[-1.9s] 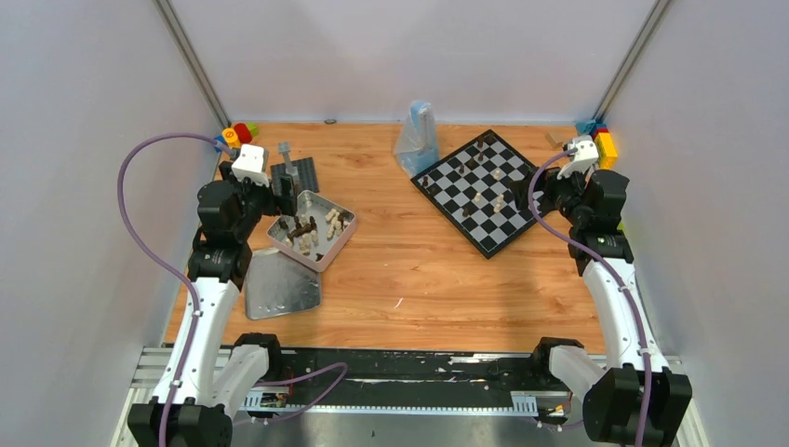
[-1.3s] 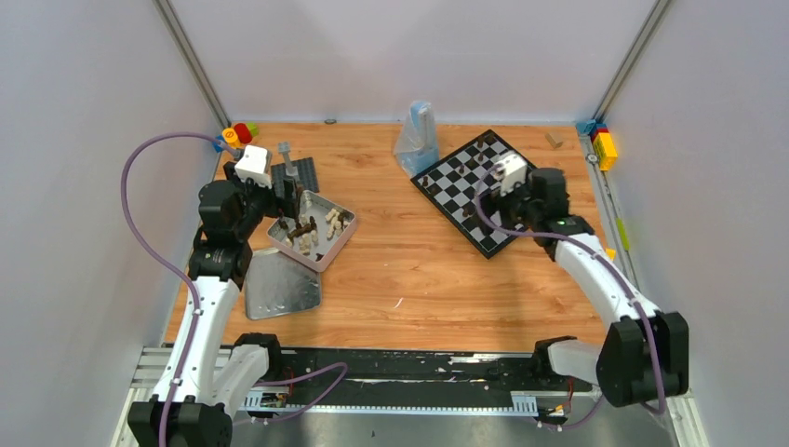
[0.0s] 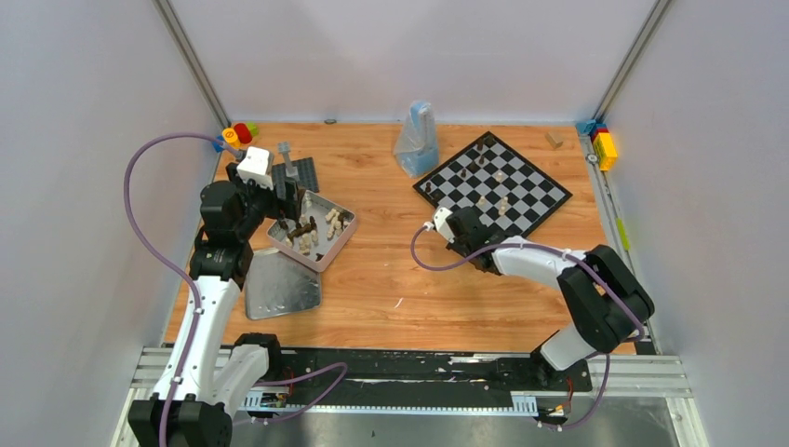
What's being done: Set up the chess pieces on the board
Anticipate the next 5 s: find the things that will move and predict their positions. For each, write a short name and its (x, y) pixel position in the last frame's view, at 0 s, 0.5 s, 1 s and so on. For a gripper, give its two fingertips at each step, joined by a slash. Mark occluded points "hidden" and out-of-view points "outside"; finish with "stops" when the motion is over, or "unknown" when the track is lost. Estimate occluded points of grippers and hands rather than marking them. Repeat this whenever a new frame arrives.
black and white chessboard: (492, 194) (478, 215) (473, 230) (472, 231) (472, 231) (470, 233) (454, 244) (423, 262) stops
white pawn: (499, 175) (486, 198) hidden (478, 209) (478, 209) (476, 211) (461, 223) (433, 246) stops
white pawn: (504, 202) (493, 227) hidden (488, 237) (488, 237) (485, 240) (464, 252) (422, 275) (417, 279) stops
white pawn: (501, 211) (491, 237) (487, 246) (487, 247) (487, 247) (483, 250) (460, 262) (414, 283) (409, 286) stops
white pawn: (481, 201) (469, 229) (465, 239) (465, 240) (465, 240) (461, 241) (440, 250) (400, 265) stops
dark brown pawn: hidden hidden (457, 259) (457, 259) (457, 259) (453, 261) (427, 267) (380, 276) (374, 279) stops
robot's right gripper: (477, 247)/(478, 246) (468, 286)/(470, 282) (471, 242)/(487, 222) (497, 182)/(515, 180) (506, 188)/(525, 190) (514, 197)/(532, 201) (501, 223)/(517, 227) (474, 277)/(486, 270) (472, 249)/(487, 239) (461, 230)/(475, 228) (475, 230)/(475, 230)

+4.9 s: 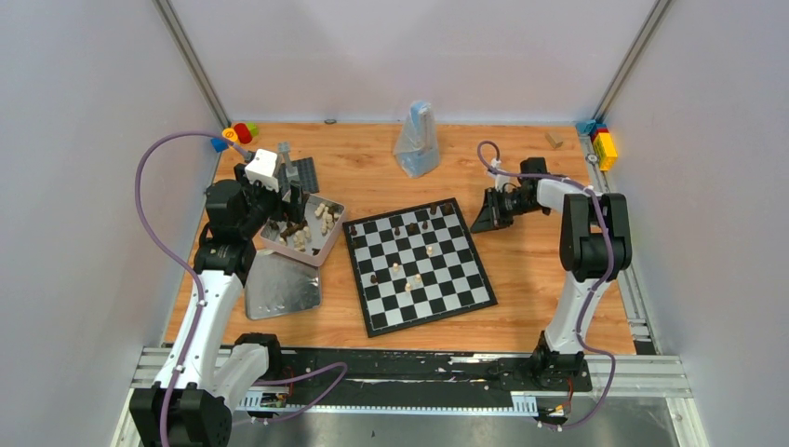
black and white chessboard: (419, 265) (419, 265) (419, 265) (419, 268) (427, 271) (435, 274) stops
white pawn: (430, 249) (430, 249) (430, 249) (430, 252) (439, 257) (449, 262) (449, 262) hidden hidden hidden hidden
robot's right gripper: (472, 230)/(473, 230) (482, 239)/(487, 241) (465, 223)/(473, 225) (462, 227)/(464, 228) (486, 242)/(488, 243) (480, 231)/(494, 230) (449, 257)/(461, 246) (446, 264)/(452, 258) (454, 264)/(456, 261) (472, 290)/(474, 287) (479, 294)/(481, 291)

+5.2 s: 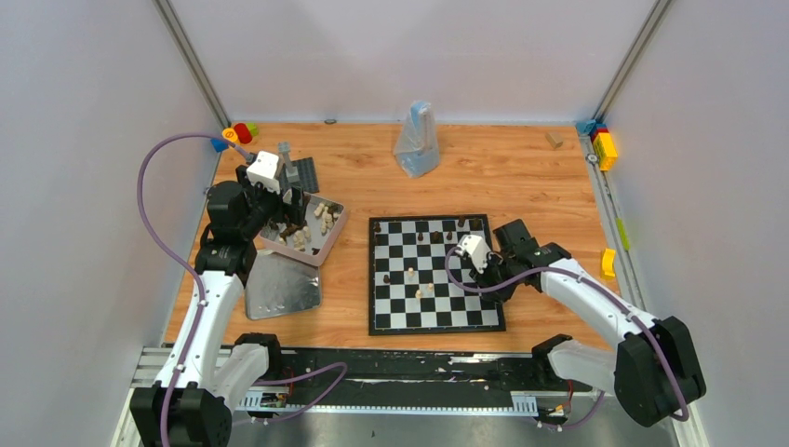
white pawn: (429, 289) (429, 289) (429, 289) hidden hidden hidden (473, 303) stops
robot's right gripper: (484, 298)/(486, 294) (480, 310)/(491, 287) (445, 291)/(452, 271) (428, 293)/(433, 276) (441, 288)/(441, 285) (468, 306)/(469, 302) (446, 299)/(452, 275) (419, 307)/(422, 285) (421, 295)/(421, 292) (451, 308)/(452, 305) (457, 304)/(458, 300)

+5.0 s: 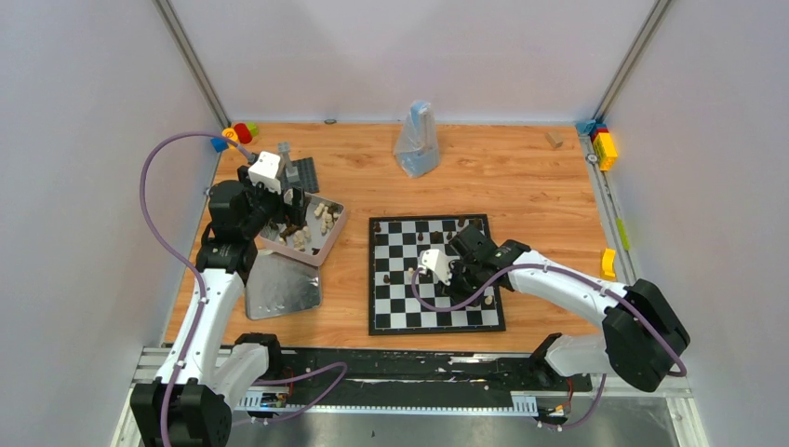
white pawn: (411, 272) (411, 272) (411, 272) (411, 272) hidden hidden hidden hidden hidden (443, 303) (443, 303)
robot's left gripper: (275, 185)/(309, 196) (275, 185)/(308, 196) (275, 185)/(308, 196) (275, 185)/(308, 196) (275, 184)/(308, 196) (275, 184)/(308, 196) (275, 184)/(308, 196) (275, 184)/(308, 196) (275, 184)/(308, 196) (290, 192)/(317, 207) (319, 208)/(336, 219)
robot's right gripper: (457, 304)/(458, 301) (456, 306)/(457, 302) (454, 313)/(459, 291) (419, 283)/(425, 261) (408, 276)/(410, 265) (425, 282)/(426, 279) (441, 302)/(442, 299) (440, 309)/(441, 300) (436, 292)/(442, 268) (440, 259)/(451, 238) (451, 248)/(464, 228)

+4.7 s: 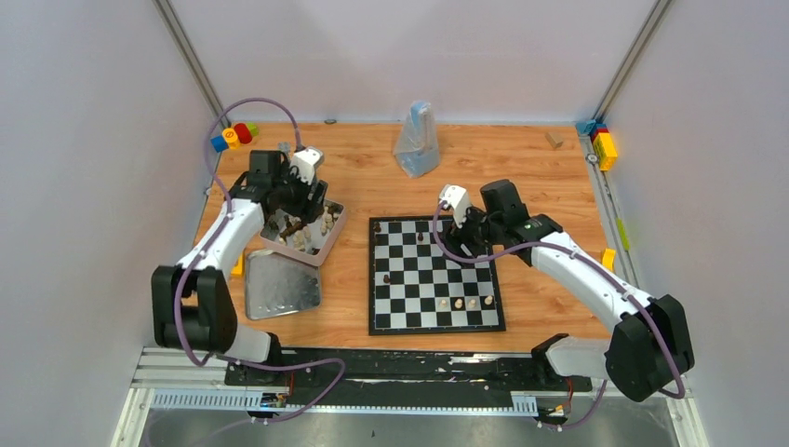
dark brown chess piece: (297, 223) (297, 223) (297, 223) (297, 223) (299, 222) (302, 213) (316, 196) (357, 186) (409, 190) (440, 214) (437, 222)
robot's left gripper: (302, 198)/(324, 211) (318, 209)/(335, 220) (297, 199)/(317, 209) (300, 210)/(313, 217) (299, 212)/(309, 217) (302, 213)/(304, 214) (310, 186)/(312, 187) (331, 185)/(333, 186) (417, 182)/(419, 183) (440, 214)/(441, 216) (440, 218)/(441, 220)
robot's right gripper: (444, 255)/(455, 235) (452, 247)/(465, 227) (451, 247)/(465, 227) (451, 247)/(464, 228) (451, 248)/(464, 229) (451, 248)/(464, 230) (453, 247)/(466, 228) (463, 235)/(479, 219) (500, 215)/(522, 205) (514, 208)/(537, 200) (514, 208)/(537, 200)

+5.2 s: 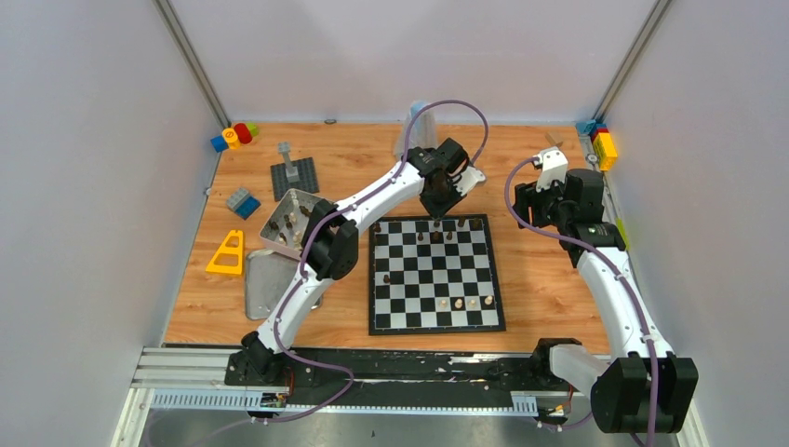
robot's left gripper: (439, 219)/(440, 221) (435, 213)/(443, 224) (416, 195)/(430, 216) (330, 197)/(352, 215) (310, 214)/(331, 227) (281, 201)/(308, 213) stops
robot's right gripper: (514, 208)/(537, 200) (513, 208)/(537, 200) (508, 211)/(531, 203) (501, 213)/(523, 205) (472, 226)/(489, 212) (399, 271)/(405, 250) (383, 286)/(386, 267) (385, 273)/(386, 270) (390, 227)/(391, 224) (395, 237)/(396, 234) (395, 239)/(396, 236)

